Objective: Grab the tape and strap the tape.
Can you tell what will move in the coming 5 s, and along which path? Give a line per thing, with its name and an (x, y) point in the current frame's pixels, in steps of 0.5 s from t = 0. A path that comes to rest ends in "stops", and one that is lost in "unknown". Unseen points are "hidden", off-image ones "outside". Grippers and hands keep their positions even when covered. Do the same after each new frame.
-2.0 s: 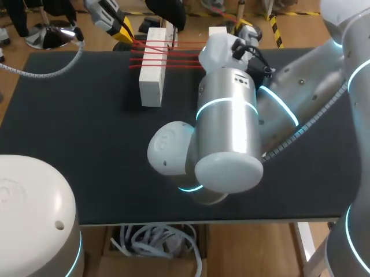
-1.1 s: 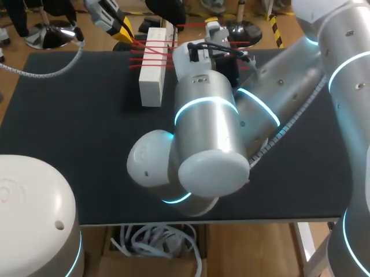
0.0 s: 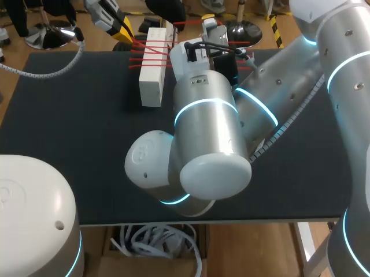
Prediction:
red zip tie: (182, 39) (181, 39) (177, 40) (172, 41) (169, 42) stops
robot's right gripper: (210, 21) (209, 21) (190, 20) (176, 28) (167, 27) (161, 29) (156, 29) (153, 30) (158, 30) (161, 30) (161, 30)

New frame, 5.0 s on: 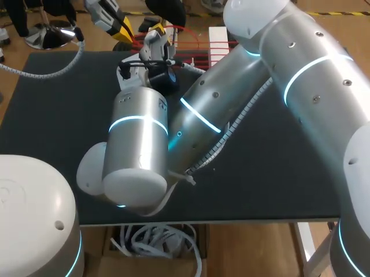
red zip tie: (166, 43) (166, 42) (165, 42) (164, 43) (163, 43) (162, 43) (162, 43) (162, 43) (162, 43) (161, 43) (146, 56)
robot's right gripper: (161, 30) (160, 29) (159, 30) (154, 31) (149, 32) (145, 33) (146, 33) (147, 35) (159, 35) (185, 28) (211, 22)

